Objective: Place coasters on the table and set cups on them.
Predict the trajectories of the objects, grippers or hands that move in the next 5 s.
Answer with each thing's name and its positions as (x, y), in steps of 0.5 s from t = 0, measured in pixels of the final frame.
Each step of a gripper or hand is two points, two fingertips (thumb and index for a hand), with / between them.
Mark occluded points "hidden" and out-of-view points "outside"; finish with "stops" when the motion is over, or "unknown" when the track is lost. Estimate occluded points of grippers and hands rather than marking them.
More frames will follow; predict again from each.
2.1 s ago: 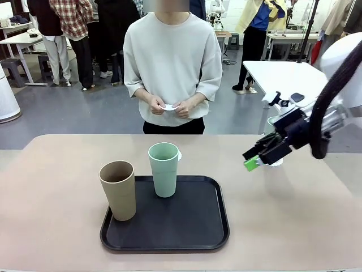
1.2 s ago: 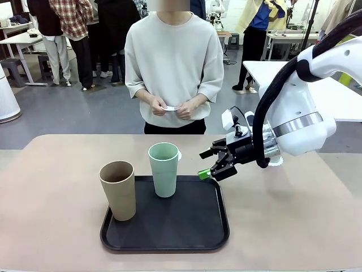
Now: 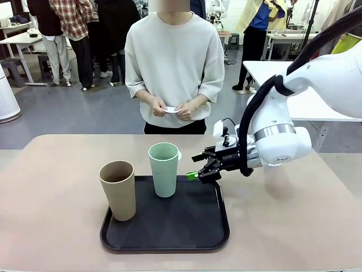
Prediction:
light green plastic cup: (164, 169) (164, 169) (164, 169) (163, 169) (161, 169) (159, 168) (156, 168) (156, 144) (158, 118) (159, 106) (163, 105)
robot's right gripper: (193, 161)/(188, 177) (183, 162)/(180, 179) (181, 165)/(179, 182) (176, 170)/(174, 187) (171, 169)/(168, 187) (164, 168)/(160, 186) (151, 179)/(151, 182) (155, 168)/(152, 183) (153, 120)/(149, 134) (154, 113)/(149, 126) (158, 114)/(157, 124)

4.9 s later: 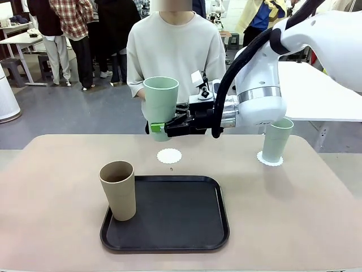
light green plastic cup: (161, 108) (175, 95) (170, 90) (170, 90) (173, 105) (173, 115) (171, 119) (170, 122) (169, 127) (169, 130) (169, 133)
robot's right gripper: (155, 116)/(153, 127) (166, 101)/(167, 109) (164, 98)/(163, 104) (164, 98)/(163, 105) (168, 114)/(166, 122) (169, 121)/(168, 129) (164, 126)/(163, 134) (163, 128)/(162, 137) (163, 134)/(162, 143) (164, 138)/(162, 146) (164, 142)/(163, 150)

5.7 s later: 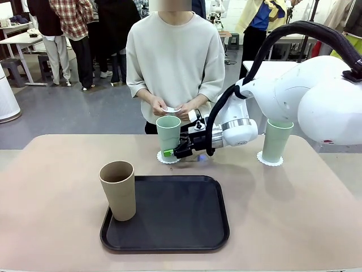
robot's right gripper: (166, 143)/(164, 153) (170, 145)/(169, 156) (185, 141)/(182, 151) (189, 137)/(187, 148) (188, 139)/(185, 150) (188, 139)/(185, 150) (193, 132)/(186, 140) (197, 123)/(188, 131) (197, 122)/(187, 130) (200, 107)/(180, 114) (184, 129)/(162, 133)

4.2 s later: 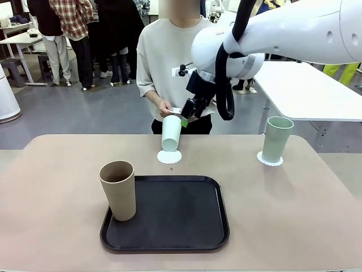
light green plastic cup: (171, 133) (171, 133) (171, 133) (171, 133) (171, 133) (173, 133) (176, 134) (173, 130) (165, 119) (159, 103) (158, 93)
hand on the left: (173, 110)/(172, 114) (172, 110)/(171, 114) (171, 110)/(170, 114) (172, 110)/(171, 114) outside (165, 104)/(163, 109) stops
hand on the right: (180, 111)/(182, 116) (180, 111)/(182, 116) (180, 111)/(182, 116) (180, 111)/(182, 116) outside outside outside outside (174, 103)/(177, 108) stops
robot's right gripper: (198, 116)/(184, 123) (193, 120)/(172, 126) (184, 128)/(162, 132) (175, 128)/(154, 130) (179, 129)/(159, 130) (187, 132)/(166, 133) (181, 139)/(173, 138) (181, 138)/(168, 137) (172, 119)/(153, 118) (168, 111)/(153, 107) (169, 110)/(156, 106)

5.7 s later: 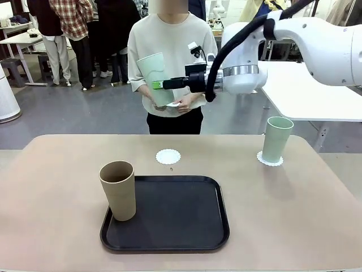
light green plastic cup: (156, 79) (158, 78) (158, 97) (159, 106) (162, 114) (163, 121) (163, 125) (162, 130) (160, 133) stops
robot's right gripper: (160, 84)/(154, 85) (163, 81)/(157, 84) (160, 99)/(156, 104) (163, 108)/(158, 113) (164, 117)/(160, 121) (166, 124)/(163, 129) (165, 125)/(162, 130) (164, 132)/(161, 137) (161, 134)/(159, 140) stops

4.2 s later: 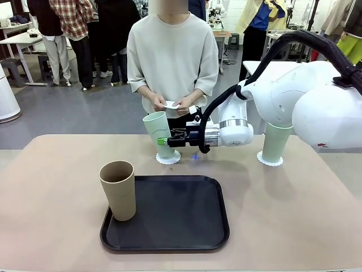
light green plastic cup: (159, 134) (159, 134) (161, 134) (165, 134) stops
hand on the right: (173, 105)/(176, 109) (173, 105)/(176, 109) (173, 105)/(176, 109) (173, 105)/(176, 109) (173, 105)/(176, 110) (172, 106)/(176, 111) (173, 108)/(177, 112) (180, 110)/(183, 114) (176, 109)/(178, 113) stops
robot's right gripper: (161, 135)/(158, 141) (161, 135)/(158, 141) (164, 135)/(160, 142) (168, 137)/(164, 145) (171, 139)/(166, 147) (178, 141)/(172, 148) (195, 133)/(186, 141) (229, 111)/(214, 123) (236, 115)/(218, 128) (246, 142)/(224, 149) (258, 138)/(233, 141)

